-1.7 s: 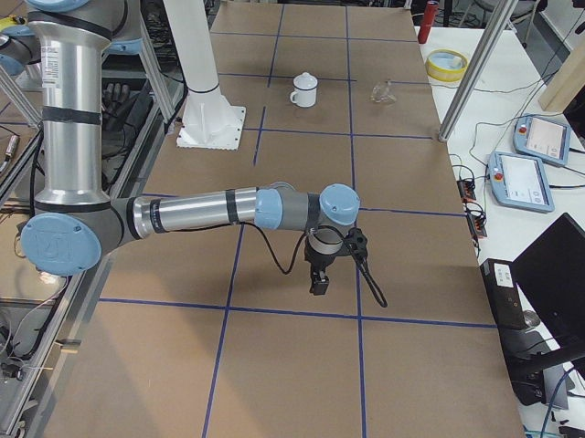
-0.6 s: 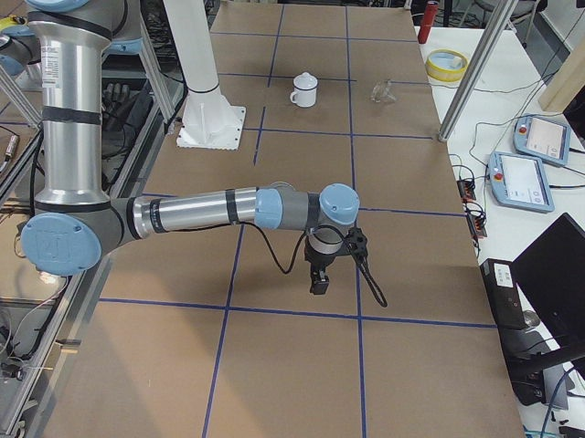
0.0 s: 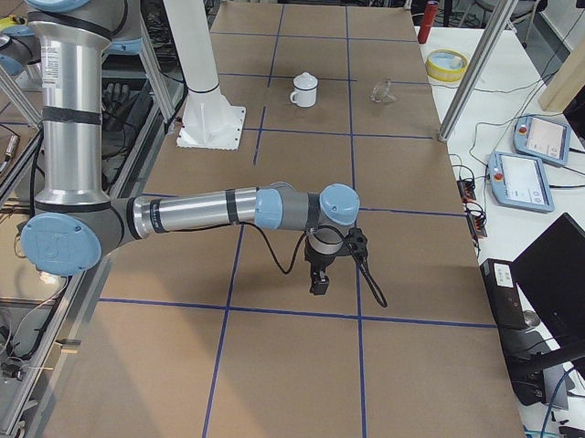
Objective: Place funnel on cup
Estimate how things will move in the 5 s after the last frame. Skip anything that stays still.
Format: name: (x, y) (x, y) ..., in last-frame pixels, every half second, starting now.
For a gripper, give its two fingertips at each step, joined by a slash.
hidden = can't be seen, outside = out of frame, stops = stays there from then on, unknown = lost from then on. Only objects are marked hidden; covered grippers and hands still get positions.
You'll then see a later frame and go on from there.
white round lid with knob: (305, 80) (305, 80) (305, 80) (305, 80) (305, 80) (305, 80) (305, 80) (306, 78) (308, 70) (309, 54) (307, 46)
robot's left gripper: outside outside/(338, 0) (335, 29)/(335, 36) (314, 54)/(317, 63) (305, 67)/(309, 78) (304, 72)/(307, 82) (303, 74)/(305, 83) (303, 76)/(305, 83) (303, 74)/(304, 78) (309, 42)/(309, 46) (304, 40)/(304, 43)

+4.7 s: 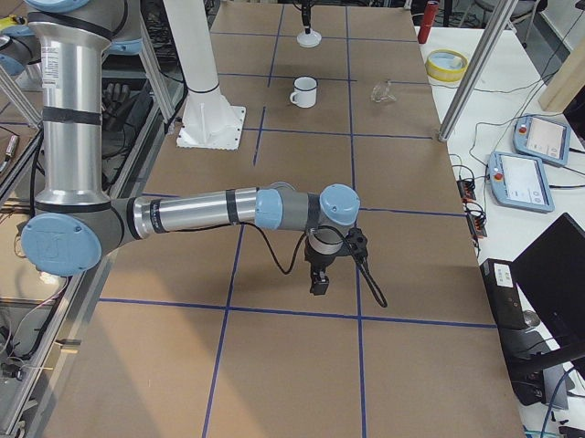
white round lid with knob: (309, 37) (304, 54) (300, 71) (297, 81) stops
robot's left gripper: (306, 34)/(306, 38) (302, 55)/(301, 59) (296, 75)/(296, 78) (295, 77)/(295, 81) (295, 77)/(295, 81) (299, 68)/(299, 76) (320, 53)/(325, 59) (346, 61)/(359, 61) (370, 81)/(388, 75) (376, 90)/(392, 83) (380, 92)/(392, 88)

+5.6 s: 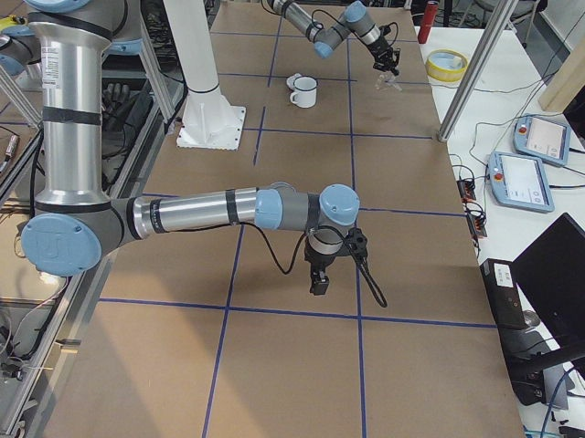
clear funnel: (387, 80) (370, 63) (350, 54) (324, 66) (297, 78) (299, 79) (301, 80) (302, 80) (304, 80) stops
robot's left gripper: (394, 79)/(395, 78) (384, 61)/(385, 61) (347, 48)/(348, 49) (310, 67)/(310, 67) (301, 83)/(301, 84) (303, 89)/(304, 90) (303, 89)/(304, 90) (304, 89)/(305, 89) (308, 89)/(308, 89) (308, 88)/(310, 92) (309, 78)/(314, 89)

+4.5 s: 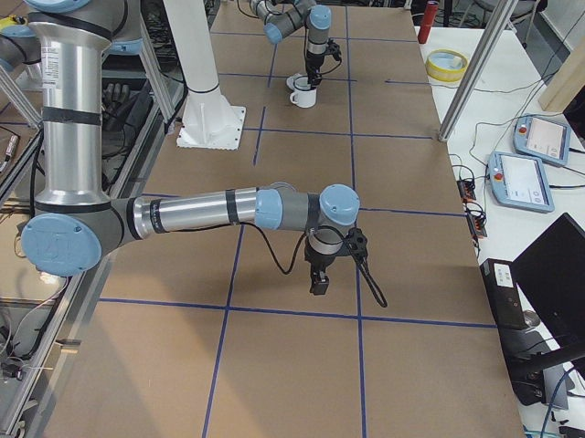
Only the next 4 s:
robot's left gripper: (308, 88)/(310, 92) (308, 79)/(313, 90) (326, 46)/(327, 55) (336, 5)/(332, 14) outside stops

